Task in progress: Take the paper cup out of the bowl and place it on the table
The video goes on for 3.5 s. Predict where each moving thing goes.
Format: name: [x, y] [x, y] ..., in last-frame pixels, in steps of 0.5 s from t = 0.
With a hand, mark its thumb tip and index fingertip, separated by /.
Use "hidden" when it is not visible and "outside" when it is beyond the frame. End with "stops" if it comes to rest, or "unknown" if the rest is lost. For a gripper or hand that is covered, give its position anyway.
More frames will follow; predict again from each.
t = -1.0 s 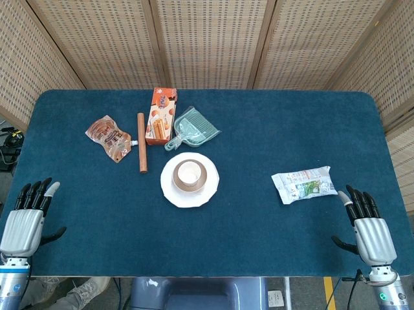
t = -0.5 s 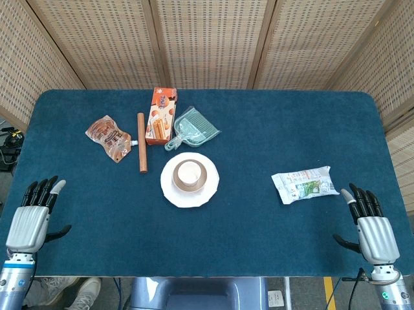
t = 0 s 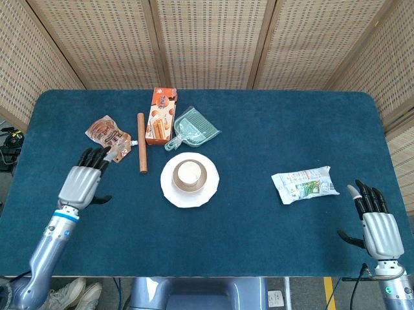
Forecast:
white paper cup: [190, 173] [190, 173] [190, 173] [188, 172] [167, 170] [132, 188] [128, 190] [127, 190]
left hand: [111, 197]/[116, 152] [164, 182]/[179, 140] [185, 183]/[199, 154] [185, 181]/[197, 158] [163, 180]/[173, 155] [128, 199]/[137, 171] [118, 205]/[127, 165] [95, 203]/[96, 159]
right hand: [338, 231]/[348, 186] [350, 225]/[364, 181] [355, 224]/[373, 179] [358, 224]/[377, 179] [355, 225]/[373, 180] [347, 228]/[363, 183] [345, 230]/[360, 184] [345, 231]/[358, 186]

